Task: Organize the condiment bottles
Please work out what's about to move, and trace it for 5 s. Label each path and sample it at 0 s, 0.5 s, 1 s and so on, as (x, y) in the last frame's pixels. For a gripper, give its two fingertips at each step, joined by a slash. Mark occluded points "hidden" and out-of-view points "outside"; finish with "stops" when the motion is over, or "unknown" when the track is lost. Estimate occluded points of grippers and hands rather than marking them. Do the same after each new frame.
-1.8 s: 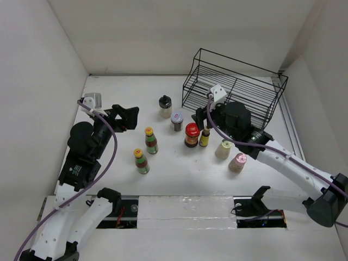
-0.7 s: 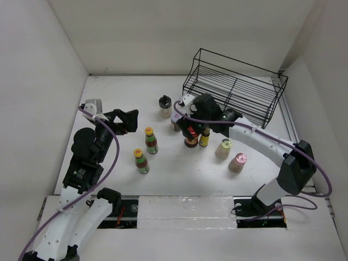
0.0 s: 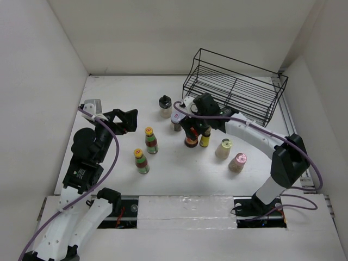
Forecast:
red-lidded sauce jar: (192, 135) (193, 129) (199, 104) (208, 58) (209, 49) (211, 47) (208, 58) (207, 62) stops
robot's right gripper: (187, 136)/(197, 126) (187, 134)/(196, 125) (190, 100)/(202, 91) (205, 41)/(219, 37) (206, 34)/(220, 33) (208, 31)/(222, 30) (205, 47)/(217, 46) (202, 50)/(215, 49) (213, 50)/(215, 49) (171, 105)/(183, 95) (162, 105)/(174, 96)

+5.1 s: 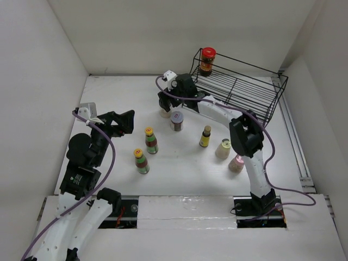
clear bottle with black cap: (165, 107) (165, 107) (215, 38) (229, 57) (224, 68) stops
small yellow-label bottle: (205, 136) (205, 136) (205, 136) (205, 136) (205, 136) (205, 136) (205, 136) (205, 136) (205, 136) (216, 112) (241, 56)
robot's left gripper: (114, 111)/(133, 110) (115, 111)/(133, 110) (115, 111)/(133, 110) (91, 107)/(110, 104) (67, 110)/(82, 107) (82, 116)/(99, 108) (92, 116)/(111, 107) (104, 115)/(114, 111) stops
robot's right gripper: (161, 106)/(172, 97) (160, 106)/(169, 99) (204, 42)/(217, 36) (228, 53)/(241, 50) (224, 63)/(235, 61) (220, 60)/(234, 58) (223, 57)/(225, 57) (195, 121)/(210, 114) (201, 131)/(212, 126) (202, 124)/(207, 121) (240, 45)/(247, 43)

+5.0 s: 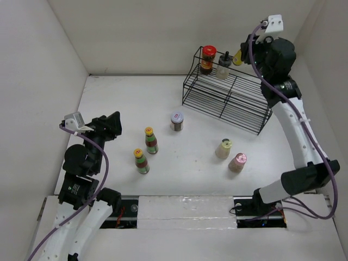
small yellow-label bottle: (241, 54) (247, 58) (244, 64) (239, 70) stops
green-label sauce bottle with yellow cap: (151, 141) (151, 141) (151, 141) (151, 141) (151, 141) (151, 141) (151, 141) (151, 139) (152, 133) (225, 54) (263, 49)
robot's right gripper: (242, 43)/(249, 42) (248, 46)/(255, 46) (243, 51)/(249, 50) (237, 62)/(243, 61) (235, 60)/(249, 59) (171, 115)/(178, 105) (152, 139)/(157, 124) (143, 135)/(146, 126) (145, 125)/(148, 119) (226, 38)/(235, 35) (265, 31)/(275, 30)

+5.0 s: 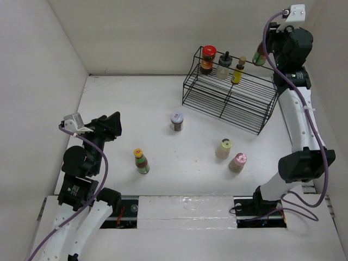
green-label sauce bottle with yellow cap: (264, 49) (260, 58) (256, 69) (255, 73) (254, 73) (254, 73) (254, 73) (254, 73) (254, 73) hidden hidden
green-label sauce bottle with yellow cap: (141, 162) (141, 162) (141, 162) (141, 162) (141, 162) (141, 162) (144, 157) (151, 146) (158, 136) (236, 68) (264, 64)
robot's right gripper: (265, 31)/(275, 30) (263, 39)/(272, 38) (257, 54)/(265, 53) (256, 57)/(264, 58) (256, 48)/(260, 48) (163, 133)/(169, 118) (142, 164)/(143, 146) (133, 161)/(133, 152) (141, 151)/(142, 143) (237, 54)/(247, 52) (288, 30)/(299, 30)

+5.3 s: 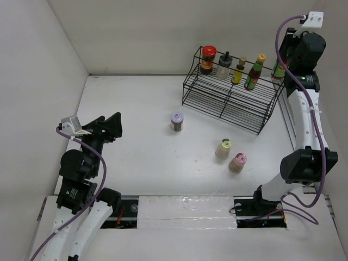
green-label sauce bottle with yellow cap: (283, 62) (280, 65) (273, 75) (270, 80) stops
small white-lidded jar: (177, 121) (177, 121) (177, 121) (177, 121) (177, 121) (177, 121) (176, 121) (176, 120) (189, 95) (199, 77) (201, 76)
robot's right gripper: (286, 38)/(296, 38) (284, 43)/(293, 43) (274, 61)/(282, 62) (270, 60)/(287, 64) (225, 60)/(226, 60) (178, 127)/(191, 118) (171, 122)/(180, 116) (170, 122)/(179, 116) (183, 95)/(194, 89) (195, 73)/(207, 69) (195, 76)/(208, 73)

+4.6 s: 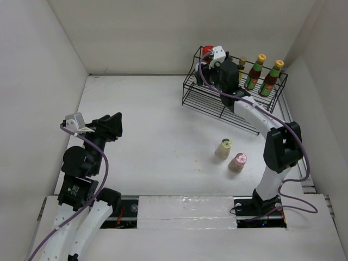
shaker with pale yellow cap: (223, 149) (223, 149) (223, 149) (223, 149) (223, 149) (222, 104) (221, 84) (219, 79) stops
robot's right gripper: (195, 73)/(207, 69) (194, 76)/(209, 72) (215, 91)/(218, 90) (218, 137)/(237, 136) (221, 145)/(231, 143) (220, 101)/(231, 99) (220, 79)/(230, 78) (214, 79)/(231, 77) (230, 80)/(240, 80) (230, 142)/(248, 143) (229, 156)/(246, 157)

